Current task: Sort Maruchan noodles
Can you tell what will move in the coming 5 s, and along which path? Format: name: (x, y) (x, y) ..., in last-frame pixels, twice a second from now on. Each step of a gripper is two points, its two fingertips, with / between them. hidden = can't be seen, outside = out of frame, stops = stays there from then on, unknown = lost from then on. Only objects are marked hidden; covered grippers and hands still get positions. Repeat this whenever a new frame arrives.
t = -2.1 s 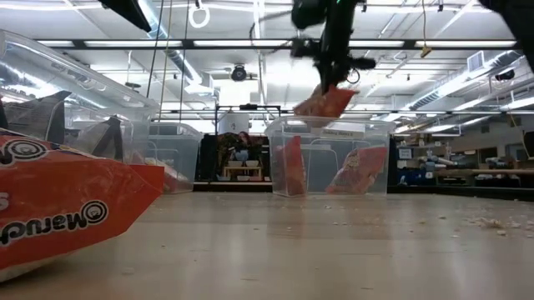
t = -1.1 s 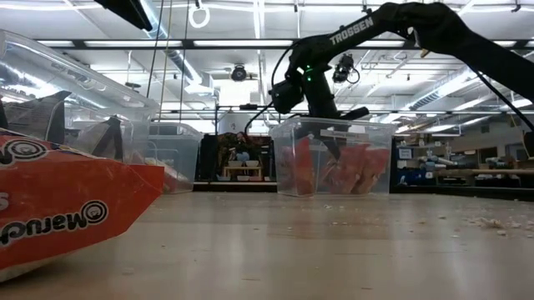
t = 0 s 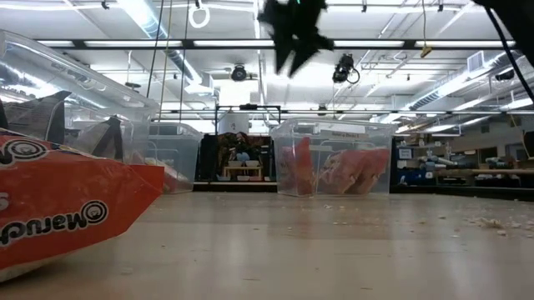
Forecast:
orange Maruchan noodle packet: (57, 203) (57, 203) (63, 204) (80, 206) (243, 196) (292, 193) (304, 192) (283, 112) (298, 74) (338, 114) (333, 153)
robot's left gripper: outside outside outside outside outside outside outside outside outside outside (174, 15)/(175, 6)
robot's right gripper: (278, 75)/(290, 78) outside outside/(12, 18) (153, 180)/(153, 171) (248, 121)/(252, 119) (276, 95)/(285, 116) (312, 177)/(316, 196) (289, 163)/(289, 165) (316, 37)/(317, 37) (334, 106)/(335, 105) (330, 146)/(332, 145)

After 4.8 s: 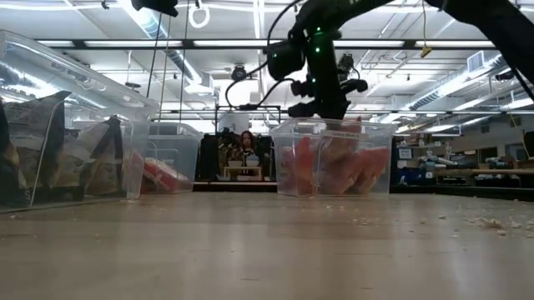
orange Maruchan noodle packet: (341, 175) (331, 177) (321, 179) stops
orange Maruchan noodle packet: (340, 152) (323, 155) (306, 159) stops
orange Maruchan noodle packet: (300, 167) (286, 166) (273, 166) stops
orange Maruchan noodle packet: (367, 171) (360, 170) (352, 169) stops
clear plastic bin with white label: (333, 157) (325, 156) (316, 156) stops
robot's left gripper: (179, 17)/(179, 7) (172, 16)/(173, 8) (167, 16)/(166, 8) outside outside outside (201, 53)/(201, 40) (167, 61)/(158, 47) (137, 46)/(117, 30) (136, 55)/(118, 36) (136, 55)/(118, 36)
robot's right gripper: (335, 134)/(336, 133) (316, 147)/(320, 146) (294, 139)/(303, 140) (288, 125)/(299, 123) (247, 40)/(248, 45) (304, 16)/(303, 17) (361, 67)/(360, 69) (402, 55)/(400, 58) (417, 44)/(413, 48) stops

